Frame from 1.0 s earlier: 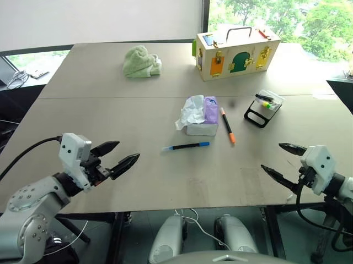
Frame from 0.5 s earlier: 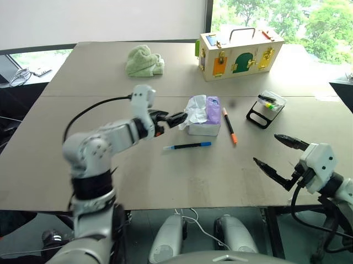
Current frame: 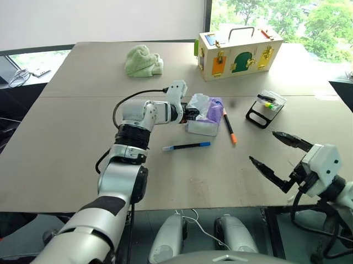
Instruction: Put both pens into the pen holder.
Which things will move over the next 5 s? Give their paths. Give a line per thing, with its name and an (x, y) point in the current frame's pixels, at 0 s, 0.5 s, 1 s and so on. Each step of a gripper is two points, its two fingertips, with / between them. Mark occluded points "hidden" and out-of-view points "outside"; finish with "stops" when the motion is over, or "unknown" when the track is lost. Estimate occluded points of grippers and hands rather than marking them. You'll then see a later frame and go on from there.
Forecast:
purple tissue pack: (205, 116) (141, 106) (95, 139) (88, 141) (82, 141) (82, 141) (82, 141) (82, 141) (82, 141) (87, 140) (82, 141)
black and orange pen: (228, 126) (222, 125) (227, 126) (226, 126) (226, 109) (231, 67) (250, 75) (252, 84) (261, 96) (269, 102) (265, 100)
left gripper: (197, 111)/(200, 113) (130, 104)/(132, 106) (84, 142)/(87, 145) (108, 133)/(126, 149) (152, 139)/(164, 164) (167, 135)/(180, 159) (174, 121)/(187, 143) (173, 121)/(187, 142) (164, 125)/(178, 144) (163, 136)/(171, 150) (174, 144)/(176, 149)
right gripper: (272, 132)/(249, 156) (261, 126)/(240, 152) (239, 111)/(222, 130) (232, 111)/(220, 120) (225, 100)/(221, 104) (227, 62)/(226, 66) (246, 67)/(244, 72) (248, 76)/(246, 80) (261, 73)/(246, 90) (259, 104)/(242, 129) (249, 136)/(234, 158)

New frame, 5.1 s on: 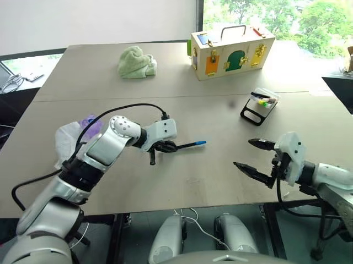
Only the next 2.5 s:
black and blue pen: (183, 146) (201, 127) (231, 112) (274, 85) (269, 91) (262, 96)
left gripper: (176, 145)/(177, 148) (191, 133)/(193, 137) (192, 127)/(197, 134) (188, 113)/(200, 127) (194, 109)/(205, 124) (192, 108)/(204, 123)
right gripper: (248, 141)/(233, 162) (217, 121)/(208, 126) (233, 98)/(230, 100) (278, 72)/(273, 74) (273, 77)/(266, 81) (269, 82)/(248, 100)

